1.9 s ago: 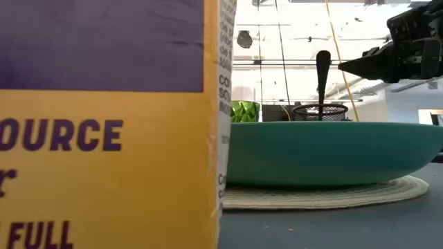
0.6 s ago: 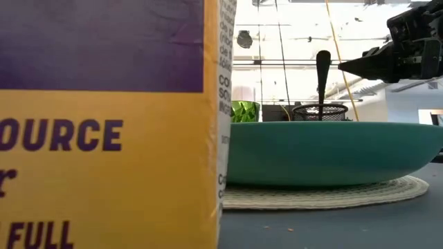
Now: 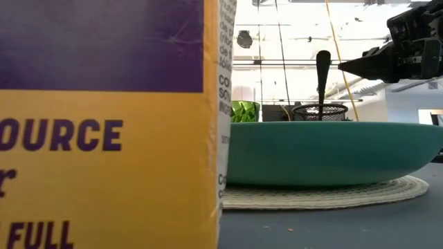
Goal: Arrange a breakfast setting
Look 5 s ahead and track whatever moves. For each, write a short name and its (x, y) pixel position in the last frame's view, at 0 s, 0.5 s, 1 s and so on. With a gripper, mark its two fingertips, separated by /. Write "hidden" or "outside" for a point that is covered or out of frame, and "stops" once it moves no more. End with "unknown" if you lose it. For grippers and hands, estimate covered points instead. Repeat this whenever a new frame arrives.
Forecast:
robot's left gripper: (113, 60)/(110, 57) (113, 48)/(109, 43) (115, 44)/(104, 23) outside outside outside outside outside outside stops

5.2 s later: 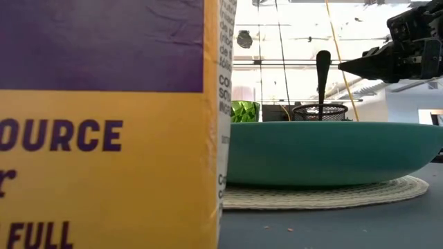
purple and yellow cereal box: (113, 121) (113, 121) (113, 121) (113, 121) (113, 121) (119, 121) (132, 122) (143, 88) hidden hidden (239, 7)
robot's right gripper: (342, 75)/(342, 75) (342, 75)/(342, 75) (342, 75)/(342, 75) (342, 75)/(342, 75) (342, 75)/(342, 75) (342, 75)/(342, 75) (342, 75)/(342, 75) (342, 75)/(342, 75) (342, 75)/(342, 75) (342, 75)/(342, 75) (341, 39)/(340, 40)

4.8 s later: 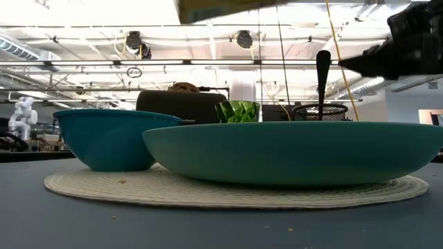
purple and yellow cereal box: (225, 6) (260, 8) (258, 7) (259, 5) (262, 4) hidden hidden hidden hidden hidden hidden
robot's right gripper: (341, 69)/(341, 69) (350, 5)/(350, 6) outside outside/(345, 13) outside/(333, 18) outside/(304, 17) outside outside outside stops

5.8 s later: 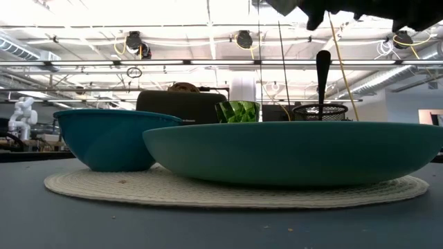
purple and yellow cereal box: (282, 3) (282, 6) (280, 6) (273, 6) (256, 7) (247, 10) (244, 14) (242, 12) (226, 14) (220, 22) (216, 26)
robot's left gripper: outside (132, 21)/(129, 9) (130, 50)/(127, 40) (129, 57)/(127, 46) stops
robot's right gripper: outside outside/(292, 5) outside/(299, 11) outside/(304, 2) outside/(312, 9) (317, 8)/(310, 21) (322, 6)/(312, 20) (326, 5)/(314, 18) outside/(298, 11) (306, 20)/(297, 29) (304, 21)/(295, 30)

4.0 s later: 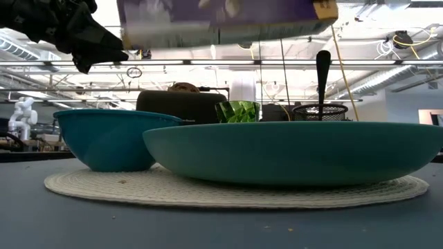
purple and yellow cereal box: (226, 14) (220, 22) (216, 26) (214, 26) (212, 33) (215, 27) (215, 28) (214, 27) (211, 29) (203, 36) (203, 36)
robot's left gripper: (129, 56)/(127, 46) (129, 57)/(127, 47) (129, 57)/(127, 47) (129, 57)/(126, 47) (128, 61)/(125, 52) (115, 66)/(109, 51) (126, 39)/(117, 26) (135, 15)/(126, 0) (130, 11)/(130, 10) (122, 48)/(122, 47) (122, 45)/(122, 45)
robot's right gripper: outside/(298, 11) (306, 20)/(297, 29) (304, 21)/(295, 30) (307, 23)/(297, 32) (305, 26)/(295, 34) (306, 23)/(296, 32) (306, 22)/(296, 31) (305, 21)/(295, 30) (303, 21)/(294, 30) (295, 12)/(287, 22) (296, 13)/(287, 23)

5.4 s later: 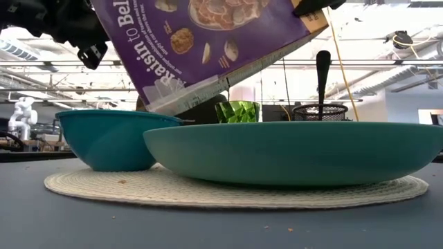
purple and yellow cereal box: (204, 33) (212, 27) (211, 27) (206, 26) (205, 28) (204, 29) (195, 31) (187, 33) (180, 35) (179, 34) (185, 28)
robot's left gripper: (124, 32)/(124, 31) (129, 10)/(129, 10) (125, 33)/(125, 33) (126, 15)/(126, 15) (125, 20)/(125, 20) (122, 25)/(122, 25) (119, 45)/(119, 45) (113, 44)/(113, 44) (108, 47)/(108, 47) (110, 39)/(110, 39) (118, 24)/(118, 23)
robot's right gripper: (296, 12)/(287, 22) (300, 16)/(291, 25) (296, 14)/(288, 23) (294, 9)/(286, 19) (295, 9)/(286, 19) (295, 9)/(286, 20) (295, 12)/(286, 22) outside/(275, 6) outside/(270, 9) outside/(269, 7) outside/(273, 9)

